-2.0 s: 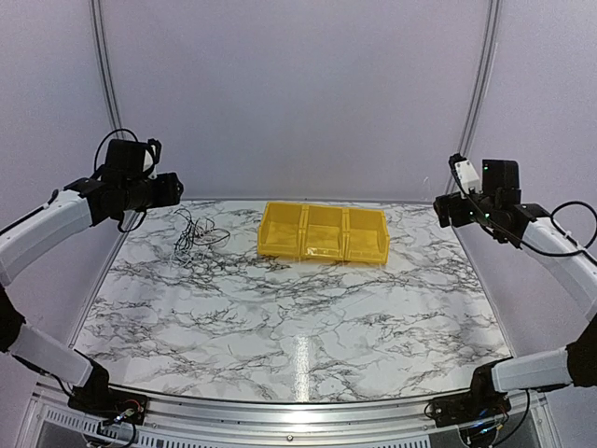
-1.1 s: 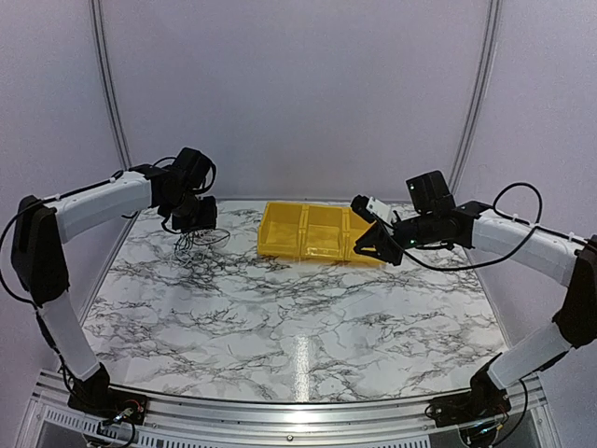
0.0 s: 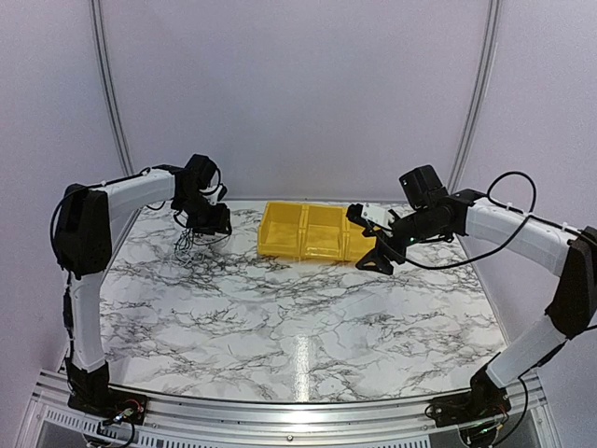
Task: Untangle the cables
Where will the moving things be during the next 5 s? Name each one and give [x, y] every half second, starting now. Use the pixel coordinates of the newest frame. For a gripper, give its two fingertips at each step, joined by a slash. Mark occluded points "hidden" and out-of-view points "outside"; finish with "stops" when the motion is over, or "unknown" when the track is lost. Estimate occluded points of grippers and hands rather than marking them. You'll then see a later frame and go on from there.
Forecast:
short black cable: [207, 234] [207, 234] [205, 234] [193, 223] [186, 215] [191, 220] [197, 231] [201, 230] [201, 225] [202, 218] [204, 194]
short black cable: [201, 233] [201, 233] [199, 233] [190, 231] [190, 232] [209, 242] stops
long black cable: [192, 232] [192, 232] [191, 233] [185, 234] [185, 238] [196, 245] stops
dark green cable: [188, 244] [188, 244] [188, 244] [184, 245] [183, 248] [194, 252] stops
white cable: [191, 253] [191, 253] [191, 253] [189, 253] [190, 255] [200, 261] [203, 266] stops
robot's left gripper: [215, 233]/[231, 233] [217, 232]/[229, 236] [222, 237]/[224, 238] [217, 232]/[217, 232] [205, 200]/[205, 200] [197, 210]/[197, 210] [203, 220]/[203, 220] [206, 218]/[206, 218] [206, 214]/[208, 214] [179, 249]/[194, 249] [205, 257]/[215, 256]
robot's right gripper: [358, 266]/[364, 235] [352, 266]/[358, 238] [348, 259]/[354, 233] [346, 260]/[353, 236] [335, 239]/[339, 223] [289, 212]/[292, 202] [232, 217]/[236, 199] [221, 216]/[223, 199] [212, 210]/[212, 210] [213, 200]/[213, 199] [215, 204]/[215, 203]

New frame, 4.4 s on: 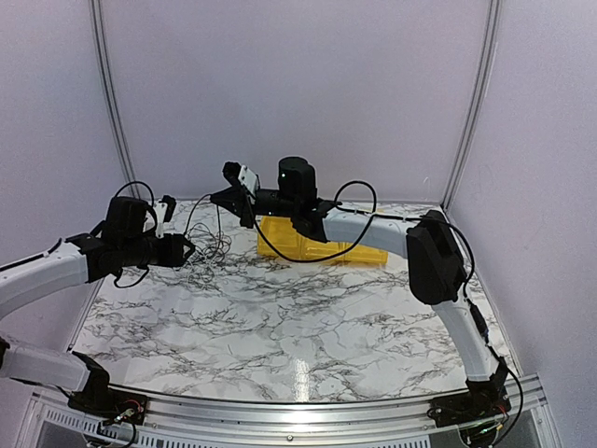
short black cable: [201, 221] [204, 197] [206, 172] [244, 170] [282, 191] [283, 205] [283, 219] [282, 227] stops
short black cable: [213, 243] [213, 243] [213, 243] [213, 243] [213, 243] [213, 243] [213, 243] [213, 243] [213, 243] [213, 243] [203, 220]
robot's left gripper: [179, 247]/[194, 248] [203, 257]/[214, 256] [214, 267]/[215, 267] [207, 247]/[218, 246] [191, 204]/[205, 200] [179, 207]/[194, 203] [177, 217]/[192, 213] [206, 201]/[218, 196] [220, 224]/[229, 221] [215, 233]/[222, 229] [215, 234]/[215, 234]
robot's right gripper: [213, 200]/[213, 199] [215, 203]/[215, 202] [215, 173]/[215, 173] [267, 120]/[268, 120] [297, 165]/[297, 165] [294, 195]/[294, 194] [285, 193]/[292, 185] [312, 169]/[321, 159] [345, 217]/[353, 204] [345, 223]/[352, 210] [345, 225]/[352, 212]

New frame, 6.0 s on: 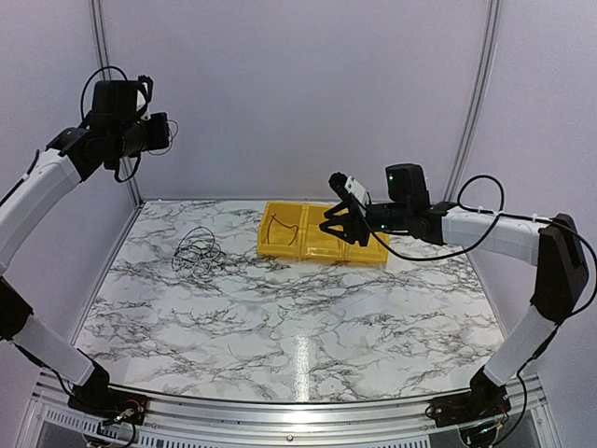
short black cable: [165, 137] [189, 110] [263, 180] [288, 207] [286, 227] [285, 235] [285, 235] [285, 235] [285, 235] [285, 235] hidden
robot's left gripper: [162, 129]/[162, 129] [177, 95]/[177, 95] [255, 168]/[255, 168] [284, 198]/[284, 198] [274, 208]/[284, 205] [224, 197]/[242, 194] [179, 225]/[198, 223] [194, 234]/[200, 233] [198, 229]/[198, 229] [202, 231]/[202, 231] [201, 231]/[203, 231]
robot's right gripper: [320, 227]/[325, 216] [322, 226]/[327, 215] [354, 226]/[360, 216] [365, 232]/[371, 222] [367, 234]/[373, 224] [362, 227]/[367, 217] [341, 228]/[345, 216] [329, 229]/[333, 218] [290, 223]/[293, 212] [231, 238]/[236, 221] [219, 234]/[219, 234]

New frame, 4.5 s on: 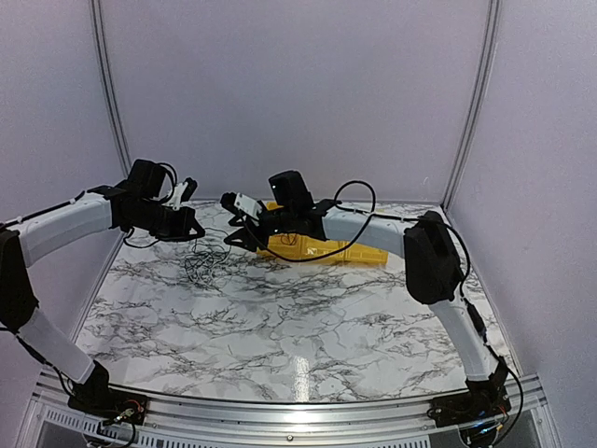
long black cable: [207, 249] [208, 246] [209, 239] [209, 205] [201, 160] [205, 183] [204, 192] [205, 182] [231, 116] [284, 131] [314, 148]
dark green cable: [202, 263] [204, 263] [207, 261] [211, 263] stops
white cable: [205, 269] [210, 270] [220, 272] [229, 270] [229, 263] [229, 268] [229, 271] [229, 275] [227, 279] [226, 281] [231, 284]
robot's left gripper: [203, 233]/[203, 233] [198, 233]/[204, 232] [206, 251]/[213, 248] [210, 261]/[211, 261] [198, 263]/[205, 260] [174, 234]/[186, 230] [214, 230]/[226, 229] [235, 242]/[235, 242] [227, 271]/[227, 271] [217, 271]/[225, 269] [205, 264]/[216, 260]
robot's right gripper: [227, 241]/[232, 225] [219, 232]/[219, 232] [216, 216]/[216, 216] [209, 165]/[209, 165] [218, 94]/[218, 94] [211, 135]/[211, 135] [209, 145]/[209, 144] [206, 132]/[206, 132] [253, 31]/[253, 31] [300, 53]/[300, 53] [326, 102]/[326, 102]

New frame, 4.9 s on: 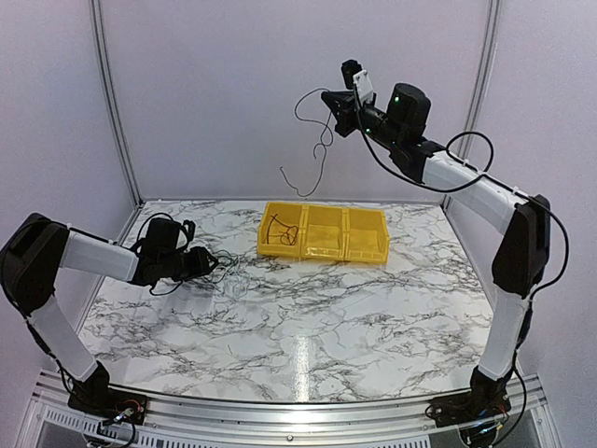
long black cable: [313, 145] [320, 168] [324, 167] [332, 160] [338, 170] [336, 188] [317, 218] [318, 224] [320, 226] [320, 229] [316, 236]
robot's left gripper: [206, 266]/[217, 262] [199, 266]/[210, 263] [195, 255]/[207, 251] [196, 246]/[209, 243] [196, 246]/[208, 243] [194, 252]/[206, 249] [187, 255]/[200, 251] [180, 260]/[193, 256] [178, 264]/[191, 260] [180, 261]/[192, 256] [182, 260]/[195, 255]
robot's right gripper: [324, 96]/[325, 96] [337, 112]/[337, 112] [339, 111]/[339, 111] [347, 109]/[347, 109] [356, 123]/[356, 123] [346, 148]/[347, 148] [317, 192]/[317, 191] [323, 202]/[323, 202] [329, 218]/[335, 215] [320, 194]/[332, 183] [326, 237]/[329, 220]

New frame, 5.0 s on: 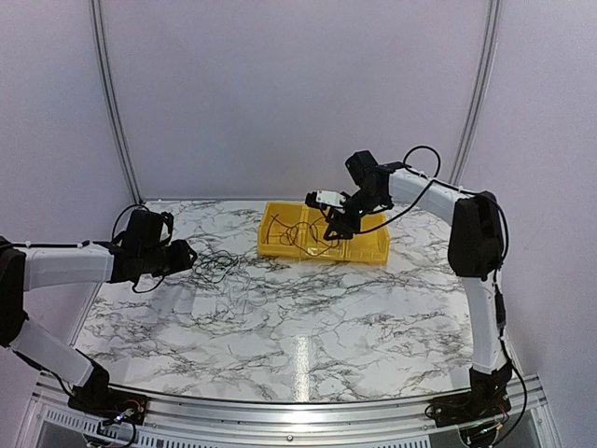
dark green cable: [215, 266] [215, 266] [215, 266] [215, 266] [215, 266] [215, 266] [215, 266] [215, 266] [215, 265] [211, 225] [215, 224]
robot's left gripper: [183, 260]/[195, 255] [184, 261]/[196, 256] [184, 262]/[196, 257] [187, 267]/[200, 263] [191, 265]/[204, 261] [194, 262]/[207, 257] [197, 257]/[209, 253] [202, 254]/[216, 253] [202, 257]/[202, 257] [193, 211]/[193, 211] [198, 207]/[198, 207]
robot's right gripper: [325, 239]/[327, 222] [315, 258]/[314, 240] [309, 256]/[309, 244] [313, 241]/[313, 241] [333, 222]/[333, 222] [322, 233]/[322, 232] [326, 194]/[333, 180] [334, 216]/[340, 202] [331, 218]/[337, 206] [279, 203]/[284, 191] [227, 208]/[233, 193]

